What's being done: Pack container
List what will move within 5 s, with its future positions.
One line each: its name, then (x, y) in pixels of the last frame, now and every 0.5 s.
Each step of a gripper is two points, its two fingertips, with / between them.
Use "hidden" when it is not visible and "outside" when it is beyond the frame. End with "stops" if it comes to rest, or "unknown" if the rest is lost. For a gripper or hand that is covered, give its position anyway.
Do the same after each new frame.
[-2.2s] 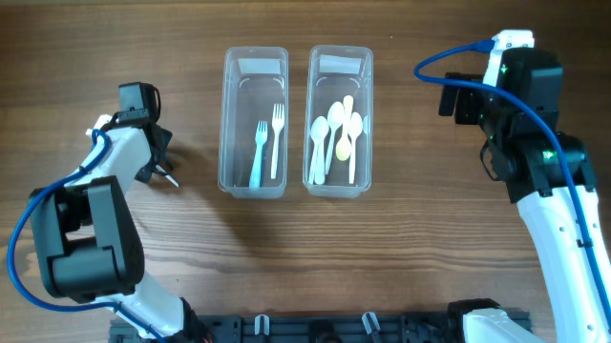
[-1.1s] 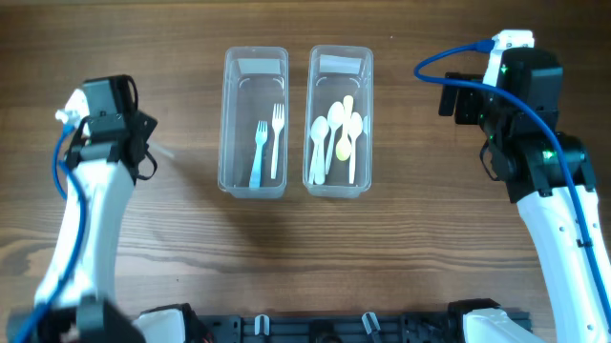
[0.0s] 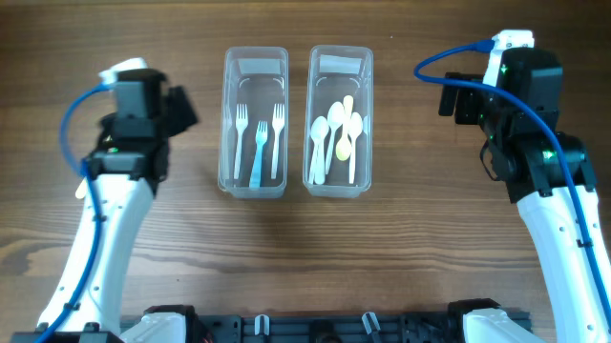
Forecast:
yellow plastic fork: (98, 165) (98, 165) (99, 165) (106, 166) (116, 168) (129, 167) (131, 167) (131, 167) (139, 168) (148, 147) (168, 115)
robot's left gripper: (120, 120)/(168, 98) (27, 185)/(58, 144) (52, 199)/(80, 163) (64, 215)/(93, 180) (80, 214)/(108, 178) (79, 198)/(111, 164) (97, 155)/(135, 137) (119, 160)/(160, 154) (137, 167)/(157, 164) (142, 156)/(143, 155) (177, 93)/(179, 93)

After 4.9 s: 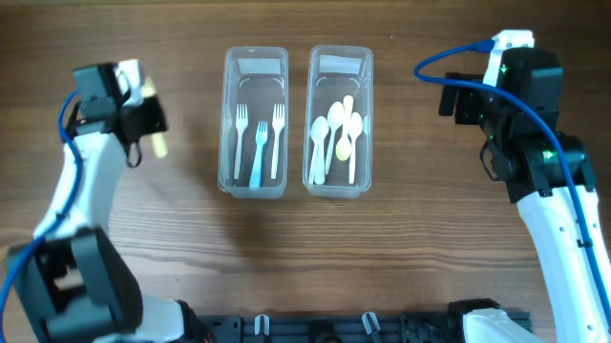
yellow plastic fork: (154, 117) (226, 104) (248, 117) (258, 136) stops
robot's left gripper: (156, 109)/(157, 109) (243, 95)/(244, 95) (219, 79)/(264, 85) (116, 82)/(165, 72) (112, 85)/(161, 73) stops
robot's right gripper: (451, 78)/(511, 79) (451, 78)/(511, 79) (451, 78)/(511, 79) (451, 78)/(511, 79) (451, 78)/(511, 79) (455, 77)/(517, 79) (569, 167)/outside (527, 212)/(601, 218) (453, 171)/(507, 173) (431, 179)/(483, 175) (429, 180)/(482, 175)

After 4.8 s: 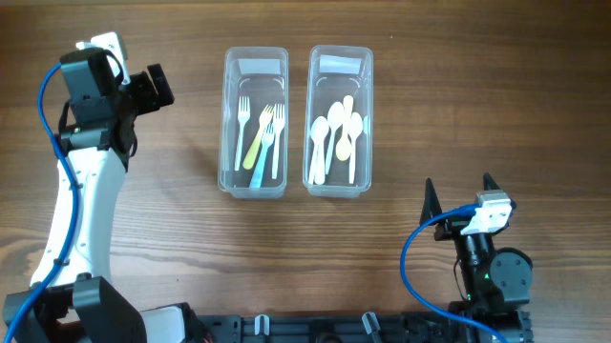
robot's left gripper: (112, 85)/(161, 73) (112, 85)/(161, 73) (111, 104)/(162, 92) (43, 176)/(128, 170) (86, 255)/(160, 251) (136, 190)/(193, 189) (156, 194)/(206, 192) stops

